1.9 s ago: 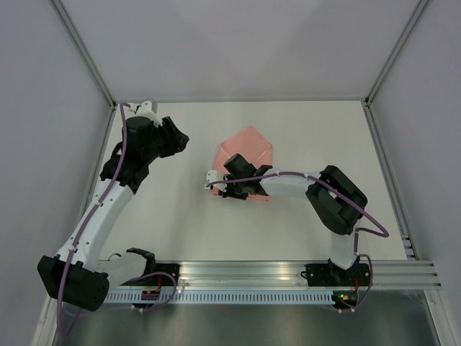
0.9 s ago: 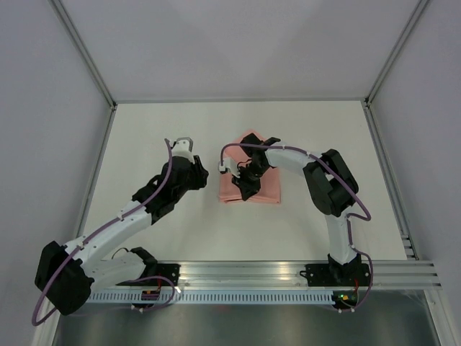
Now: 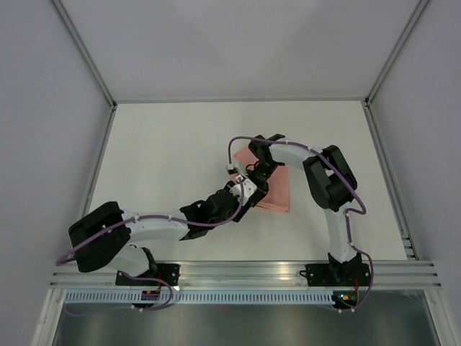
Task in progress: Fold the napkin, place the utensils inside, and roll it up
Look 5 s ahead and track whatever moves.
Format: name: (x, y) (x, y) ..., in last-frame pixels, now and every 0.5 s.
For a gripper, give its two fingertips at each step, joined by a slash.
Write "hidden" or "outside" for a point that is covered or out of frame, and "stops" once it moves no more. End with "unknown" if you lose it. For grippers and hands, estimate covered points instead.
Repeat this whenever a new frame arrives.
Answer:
robot's left gripper: (238, 194)/(248, 204) (244, 198)/(250, 211) (249, 195)/(253, 210) (251, 195)/(253, 209) (255, 205)/(256, 207) (257, 206)/(257, 206) (258, 205)/(258, 206) (259, 205)/(259, 205) (259, 206)/(259, 206) (259, 208)/(259, 208) (258, 210)/(258, 210)
robot's right gripper: (252, 205)/(252, 204) (253, 206)/(253, 205) (253, 206)/(253, 205) (255, 207)/(255, 206) (258, 206)/(258, 205) (260, 206)/(260, 203) (265, 199)/(266, 193) (276, 188)/(277, 181) (282, 200)/(284, 189) (271, 207)/(271, 192) (266, 213)/(265, 198)

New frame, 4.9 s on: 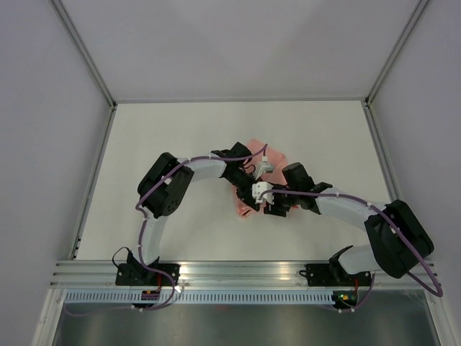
robot's left gripper: (258, 210)/(258, 210) (257, 211)/(257, 211) (256, 208)/(257, 208) (256, 201)/(257, 202) (237, 184)/(239, 185) (244, 176)/(246, 178) (256, 198)/(258, 203) (262, 207)/(264, 214) (261, 201)/(263, 209) (267, 202)/(268, 208) (268, 206)/(269, 208)
robot's right gripper: (267, 211)/(266, 196) (265, 211)/(264, 204) (263, 208)/(263, 208) (263, 208)/(263, 208) (265, 208)/(265, 208) (266, 207)/(266, 207) (266, 207)/(266, 207) (268, 208)/(268, 208) stops

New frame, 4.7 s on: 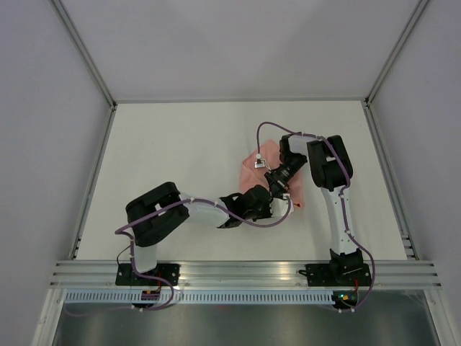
pink cloth napkin: (272, 178) (274, 179) (278, 183) (275, 188) (270, 193) (266, 194) (265, 195) (262, 192) (262, 192) (266, 193) (268, 194)
robot's left gripper: (268, 205)/(268, 207) (269, 207)/(269, 209) (273, 212)/(273, 213) (270, 217)/(271, 218) (267, 222)/(267, 223) (266, 223)/(266, 223) (265, 222)/(266, 223) (260, 216)/(262, 216) (253, 191)/(254, 192) (243, 195)/(245, 196) (264, 216)/(266, 223)
robot's right gripper: (270, 207)/(270, 207) (271, 207)/(271, 207) (281, 184)/(281, 181) (297, 193)/(299, 186) (282, 215)/(282, 201) (272, 227)/(270, 213) (270, 222)/(270, 220) (266, 218)/(266, 218) (265, 218)/(265, 218) (266, 219)/(266, 219) (268, 221)/(268, 221)

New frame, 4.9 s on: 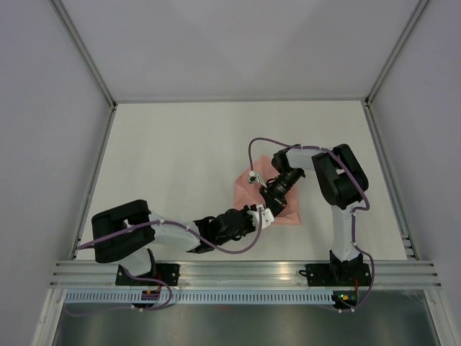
robot's left gripper: (259, 210)/(261, 215) (265, 216)/(267, 226) (268, 221)/(268, 222) (271, 221)/(271, 221) (270, 222)/(270, 222) (271, 224)/(271, 224) (270, 228)/(270, 228) (270, 227)/(270, 227) (263, 220)/(264, 221) (252, 201)/(255, 203) (252, 206)/(255, 211)
robot's right gripper: (268, 221)/(268, 221) (268, 222)/(268, 222) (270, 222)/(270, 222) (272, 217)/(272, 214) (285, 182)/(288, 176) (282, 215)/(283, 201) (275, 229)/(273, 216) (273, 228)/(272, 225) (267, 223)/(266, 221) (266, 223)/(265, 221) (270, 226)/(270, 225)

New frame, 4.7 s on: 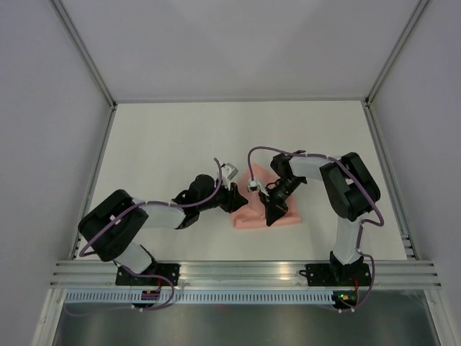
pink cloth napkin: (264, 200) (268, 201) (271, 201) (274, 202) (277, 202) (279, 203) (280, 204) (280, 203) (278, 203) (275, 203) (274, 203)
robot's left gripper: (245, 198)/(248, 200) (264, 217)/(268, 225) (267, 219)/(269, 229) (273, 226)/(274, 228) (277, 226)/(278, 228) (278, 226)/(278, 228) (277, 225)/(278, 227) (277, 224)/(277, 224) (275, 223)/(275, 224) (274, 224)/(275, 224) (269, 221)/(272, 223)
robot's right gripper: (268, 224)/(267, 223) (272, 227)/(271, 227) (273, 228)/(273, 228) (275, 228)/(275, 228) (279, 227)/(279, 226) (276, 213)/(275, 209) (285, 187)/(287, 180) (291, 205)/(292, 196) (285, 230)/(284, 216) (279, 228)/(278, 219) (274, 222)/(274, 222)

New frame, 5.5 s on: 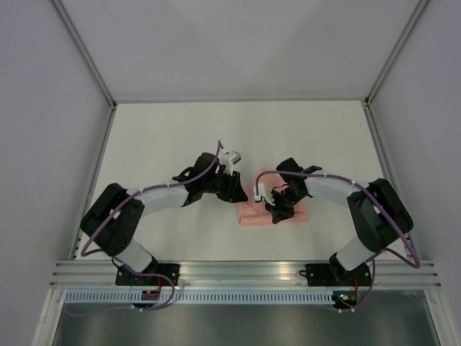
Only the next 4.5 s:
robot's left gripper: (243, 196)/(247, 198) (242, 198)/(248, 205) (263, 216)/(267, 229) (271, 216)/(273, 225) (273, 221)/(274, 223) (270, 217)/(271, 220) (267, 213)/(267, 214) (264, 217)/(264, 218) (263, 218)/(263, 218) (256, 203)/(259, 205)
robot's right gripper: (273, 220)/(273, 220) (272, 220)/(272, 220) (273, 222)/(273, 222) (273, 224)/(273, 224) (275, 225)/(275, 223) (276, 202)/(277, 196) (284, 212)/(285, 199) (271, 222)/(271, 208) (268, 217)/(268, 216) (268, 215)/(268, 214)

